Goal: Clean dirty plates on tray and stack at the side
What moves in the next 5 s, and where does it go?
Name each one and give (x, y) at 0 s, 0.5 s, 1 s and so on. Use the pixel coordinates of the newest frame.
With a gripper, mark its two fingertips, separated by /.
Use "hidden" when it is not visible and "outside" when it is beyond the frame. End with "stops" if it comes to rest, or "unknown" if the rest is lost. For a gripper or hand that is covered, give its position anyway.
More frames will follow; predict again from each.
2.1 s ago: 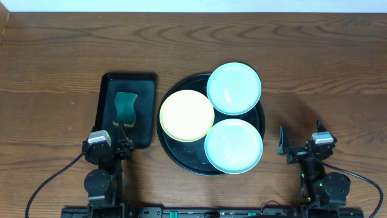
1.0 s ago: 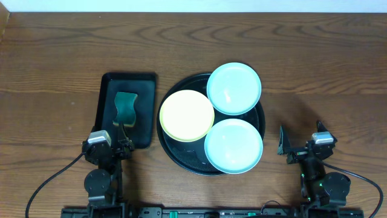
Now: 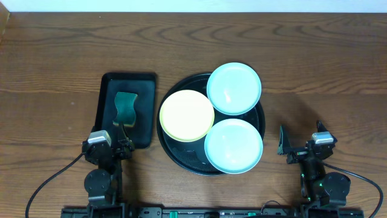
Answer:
robot's left gripper: (96, 128)/(120, 123) (101, 127)/(125, 123) (102, 120)/(126, 117) (101, 96)/(126, 92) (111, 99)/(134, 94) (110, 99)/(132, 94) (102, 100)/(126, 94) (102, 100)/(125, 94) (106, 103)/(128, 97) (118, 111)/(132, 109) (126, 110)/(127, 110)
robot's right gripper: (283, 126)/(316, 122) (283, 125)/(315, 121) (280, 114)/(312, 107) (274, 83)/(301, 85) (260, 76)/(282, 78) (215, 85)/(236, 85) (209, 108)/(216, 108) (211, 116)/(216, 116) (211, 116)/(211, 116) stops

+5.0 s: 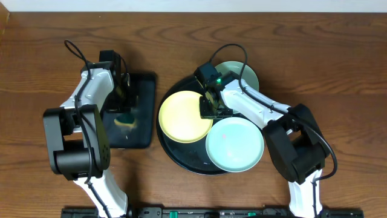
yellow plate: (186, 117) (186, 117) (185, 117) (184, 117) (184, 117) (183, 114) (183, 114) (183, 113) (183, 113) (183, 113) (180, 109)
green and yellow sponge: (125, 111) (126, 105) (147, 109) (168, 113) (182, 116) (175, 113) (178, 117) (171, 107) (161, 103) (151, 97) (139, 92)
robot's left gripper: (126, 110)/(127, 110) (126, 102)/(128, 102) (161, 104)/(162, 104) (173, 117)/(174, 117) (186, 117)/(188, 117) (169, 112)/(171, 112) (184, 119)/(185, 119) (165, 106)/(166, 106) (184, 116)/(185, 116) (171, 101)/(172, 101) (131, 86)/(132, 86)

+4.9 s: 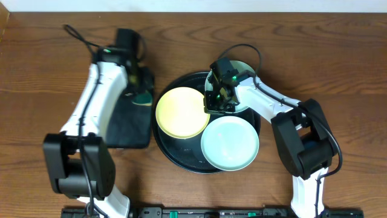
yellow plate: (183, 113) (168, 94) (153, 76) (130, 64) (118, 51) (122, 50) (131, 59) (154, 88) (186, 102) (184, 112) (203, 103)
green and yellow sponge: (143, 91) (124, 94) (104, 96) (94, 99) (91, 100) (91, 100) (91, 100) (99, 98) (117, 93) (121, 92) (122, 91)
robot's left gripper: (140, 89)/(141, 88) (108, 91)/(110, 91) (97, 94)/(98, 93) (91, 95)/(92, 94) (86, 97)/(87, 96) (86, 97)/(87, 96) (86, 97)/(88, 96) (93, 95)/(95, 94) (113, 90)/(114, 89) (119, 88)/(120, 88) (119, 88)/(120, 88)
robot's right gripper: (208, 112)/(208, 112) (205, 99)/(205, 99) (183, 67)/(183, 67) (152, 56)/(152, 56) (144, 35)/(144, 35) (143, 30)/(143, 30) (150, 42)/(150, 42) (176, 70)/(176, 70) (209, 87)/(209, 87) (208, 101)/(208, 101) (222, 99)/(222, 99)

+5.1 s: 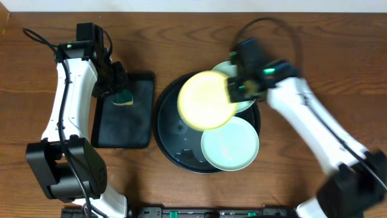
yellow plate: (207, 101) (296, 97) (300, 105) (299, 111) stops
mint green plate: (230, 144) (230, 144) (230, 144) (230, 144) (230, 144) (229, 144) (226, 144) (209, 133) (193, 122) (189, 120) (185, 120)
green and yellow sponge: (122, 91) (122, 91) (122, 91) (124, 91) (130, 90) (136, 89) (139, 89) (139, 89) (139, 89) (139, 89) (150, 93)
robot's left gripper: (119, 88)/(121, 88) (119, 88)/(120, 88) (119, 88)/(120, 87) (120, 87)/(122, 87) (137, 84)/(139, 84) (137, 84)/(139, 84) (137, 84)/(139, 84) (137, 84)/(139, 83) (137, 83)/(139, 83) (137, 83)/(139, 83) (149, 87)/(150, 87)
robot's right gripper: (232, 94)/(232, 94) (329, 101)/(329, 101) (332, 117)/(332, 117) (317, 120)/(325, 125) (278, 116)/(287, 119) (255, 141)/(263, 142) (251, 143)/(254, 143) (234, 128)/(234, 128) (219, 122)/(219, 122) (208, 116)/(215, 117) (211, 119)/(211, 119)

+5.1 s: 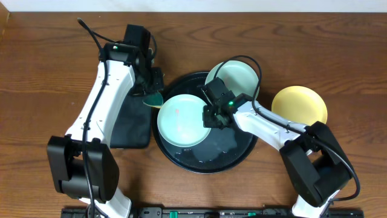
mint green plate: (232, 87) (232, 87) (232, 87) (232, 87) (230, 85) (228, 84) (227, 83) stops
green and yellow sponge: (154, 94) (155, 93) (171, 113) (176, 123) (177, 123) (179, 124) (180, 125) (182, 128) (184, 126) (181, 123) (177, 124)
robot's left gripper: (153, 90)/(154, 89) (154, 89)/(155, 89) (170, 111)/(172, 111) (174, 122)/(175, 122) (190, 121)/(192, 121) (176, 119)/(177, 118) (185, 124)/(186, 124) (175, 119)/(177, 118) (190, 130)/(191, 130) (178, 118)/(179, 118) (171, 130)/(172, 130)

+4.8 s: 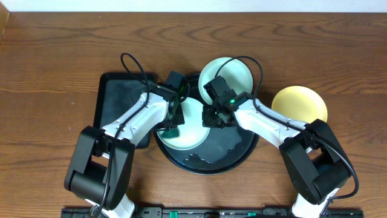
mint green plate: (183, 124) (183, 125) (183, 123) (183, 121) (183, 121) (189, 111) (209, 102) (212, 97) (210, 86) (210, 89) (208, 108)
green and yellow sponge: (172, 125) (184, 122) (171, 110) (153, 96) (143, 94) stops
robot's left gripper: (168, 125)/(170, 124) (182, 129)/(183, 129) (180, 110)/(181, 110) (153, 90)/(155, 89) (138, 90)/(139, 89) stops
robot's right gripper: (209, 121)/(209, 121) (209, 121)/(209, 121) (209, 121)/(209, 121) (208, 118)/(208, 118) (206, 117)/(207, 117) (212, 110)/(212, 110) (238, 90)/(238, 90) (234, 90)/(234, 90) (231, 87)/(231, 87) (232, 85)/(232, 85) (225, 108)/(225, 108)

